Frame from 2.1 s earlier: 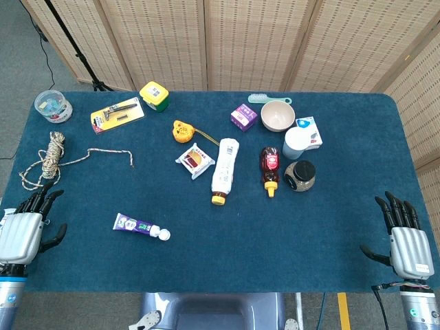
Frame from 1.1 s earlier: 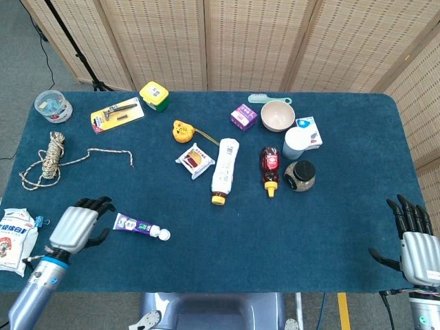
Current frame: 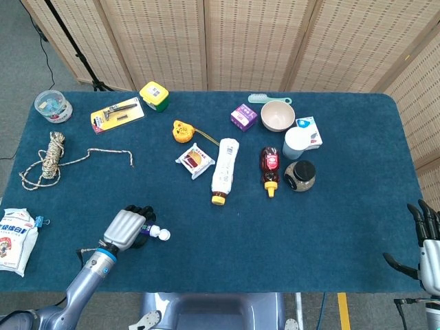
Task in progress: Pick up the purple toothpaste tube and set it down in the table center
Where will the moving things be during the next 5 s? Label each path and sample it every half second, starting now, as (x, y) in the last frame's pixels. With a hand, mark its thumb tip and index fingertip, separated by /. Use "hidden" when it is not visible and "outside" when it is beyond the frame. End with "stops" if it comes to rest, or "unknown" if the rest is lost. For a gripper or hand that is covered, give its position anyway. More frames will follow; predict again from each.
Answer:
purple toothpaste tube: (140, 226) (140, 226) (139, 227) (138, 231) (139, 232) (139, 225) (140, 219) (149, 212) (164, 204) (181, 201) (198, 202)
left robot hand: (146, 237)/(155, 219) (148, 236)/(155, 219) (148, 236)/(156, 222) (146, 238)/(153, 225) (146, 238)/(153, 226) (146, 232)/(153, 219) (147, 225)/(155, 212) (156, 218)/(165, 205) (170, 212)/(179, 199) (188, 209)/(197, 196) (204, 209)/(212, 197)
right robot hand: (384, 254)/(408, 205) (387, 254)/(414, 205) (388, 254)/(416, 205) (388, 253)/(417, 205) (388, 252)/(418, 203) (382, 248)/(409, 199) (365, 242)/(387, 192) (343, 238)/(358, 188) (318, 237)/(326, 185) (286, 237)/(285, 180) (267, 231)/(269, 177)

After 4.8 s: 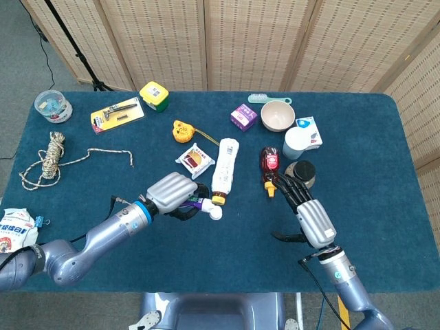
purple toothpaste tube: (190, 201) (208, 203) (218, 203) (223, 204) (225, 204) (224, 206) (220, 210) (221, 208) (210, 202) (205, 198) (211, 198)
left robot hand: (197, 209)/(206, 197) (214, 210)/(223, 197) (225, 209)/(232, 197) (230, 210)/(237, 198) (232, 210)/(238, 198) (231, 211)/(237, 200) (229, 215)/(236, 204) (228, 214)/(234, 202) (217, 208)/(223, 196) (212, 204)/(218, 192) (217, 204)/(223, 192)
right robot hand: (272, 233)/(272, 179) (261, 227)/(265, 175) (254, 221)/(260, 171) (252, 220)/(259, 168) (252, 219)/(260, 166) (251, 218)/(257, 165) (246, 217)/(253, 166) (250, 214)/(257, 164) (253, 212)/(267, 163) (267, 204)/(274, 161) (283, 189)/(276, 161)

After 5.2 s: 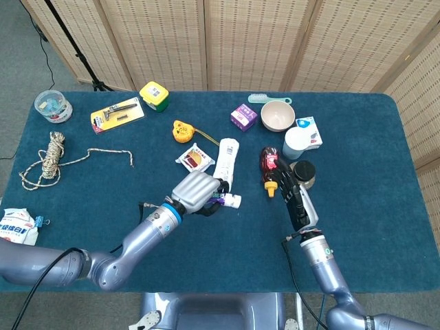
purple toothpaste tube: (214, 197) (223, 198) (230, 197) (235, 197) (240, 198) (245, 198) stops
left robot hand: (219, 204)/(225, 192) (228, 204)/(234, 192) (236, 204)/(241, 190) (241, 204)/(246, 192) (246, 204)/(251, 192) (251, 204)/(255, 191) stops
right robot hand: (283, 184)/(276, 160) (283, 182)/(278, 157) (280, 181)/(274, 156) (275, 181)/(268, 155) (270, 181)/(264, 153) (266, 180)/(262, 152) (264, 179)/(261, 152) (261, 179)/(259, 152) stops

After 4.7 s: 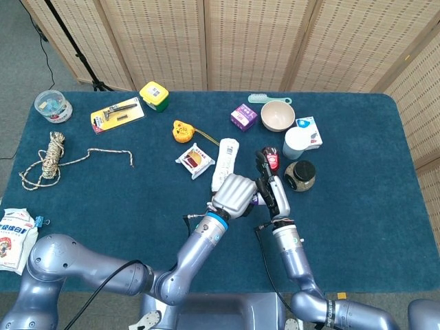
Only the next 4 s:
purple toothpaste tube: (245, 199) (244, 199) (230, 200) (211, 210) (209, 219) (212, 222) stops
left robot hand: (253, 204)/(257, 192) (252, 205)/(256, 192) (240, 206)/(247, 192) (222, 215)/(231, 202) (211, 216)/(225, 196) (181, 198)/(195, 172) (117, 195)/(126, 169) (62, 213)/(68, 190) (37, 227)/(42, 205)
right robot hand: (258, 179)/(257, 152) (258, 180)/(256, 153) (266, 174)/(267, 151) (280, 173)/(283, 144) (291, 171)/(297, 139) (290, 175)/(308, 138) (299, 196)/(318, 151) (326, 223)/(339, 174) (344, 237)/(355, 188)

